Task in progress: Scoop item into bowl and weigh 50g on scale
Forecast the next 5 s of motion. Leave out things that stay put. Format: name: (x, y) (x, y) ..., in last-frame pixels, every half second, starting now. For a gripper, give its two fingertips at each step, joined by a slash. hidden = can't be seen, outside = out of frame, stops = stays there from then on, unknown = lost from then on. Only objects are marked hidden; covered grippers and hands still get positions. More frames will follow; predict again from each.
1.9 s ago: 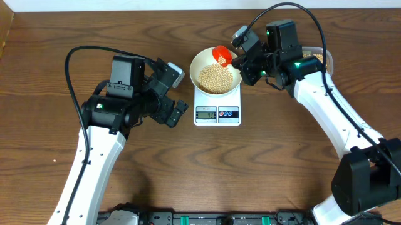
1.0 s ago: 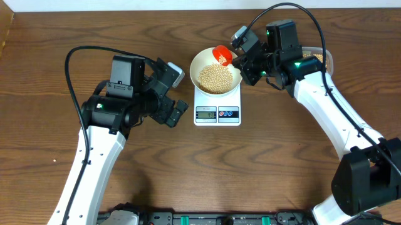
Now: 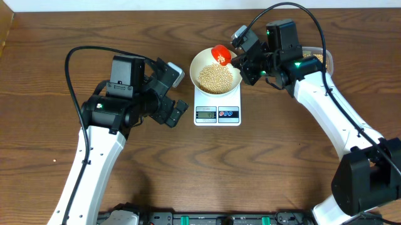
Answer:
red measuring scoop: (227, 57) (226, 57) (225, 58) (225, 58) (245, 38) (276, 41) (310, 50) (318, 57) (314, 60) hidden hidden
robot's right gripper: (233, 62)/(233, 62) (232, 62)/(232, 62) (232, 62)/(232, 62) (232, 62)/(232, 62) (252, 43)/(252, 43) (297, 38)/(297, 38) (324, 55)/(324, 55) (326, 62)/(326, 62) (316, 65)/(316, 65) (316, 63)/(316, 63) (313, 62)/(313, 62)

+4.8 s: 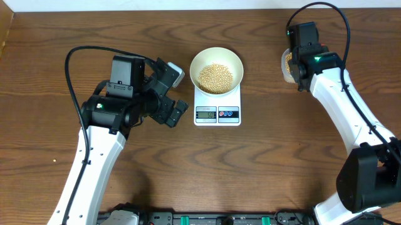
robot's right gripper: (316, 62)/(316, 62) (302, 63)/(302, 63) (305, 65)/(305, 65) (302, 70)/(305, 76) (304, 61)/(314, 83) (316, 52)/(330, 79) (331, 65)/(348, 94) (327, 85)/(347, 113) (347, 66)/(380, 86) (354, 84)/(394, 99) (331, 112)/(366, 122)

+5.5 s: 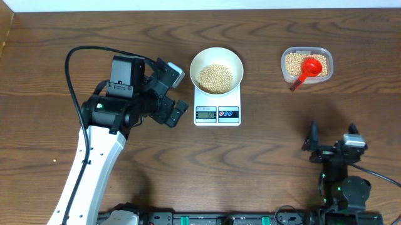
robot's left gripper: (162, 87)/(187, 106) (162, 87)/(187, 106) (162, 87)/(187, 106) (162, 87)/(187, 106) (162, 87)/(187, 106) (162, 87)/(187, 106) (145, 88)/(175, 105) (106, 100)/(144, 106) (100, 125)/(138, 126) (94, 134)/(129, 128) (97, 135)/(130, 129)
robot's right gripper: (311, 122)/(347, 125) (302, 125)/(337, 124) stops

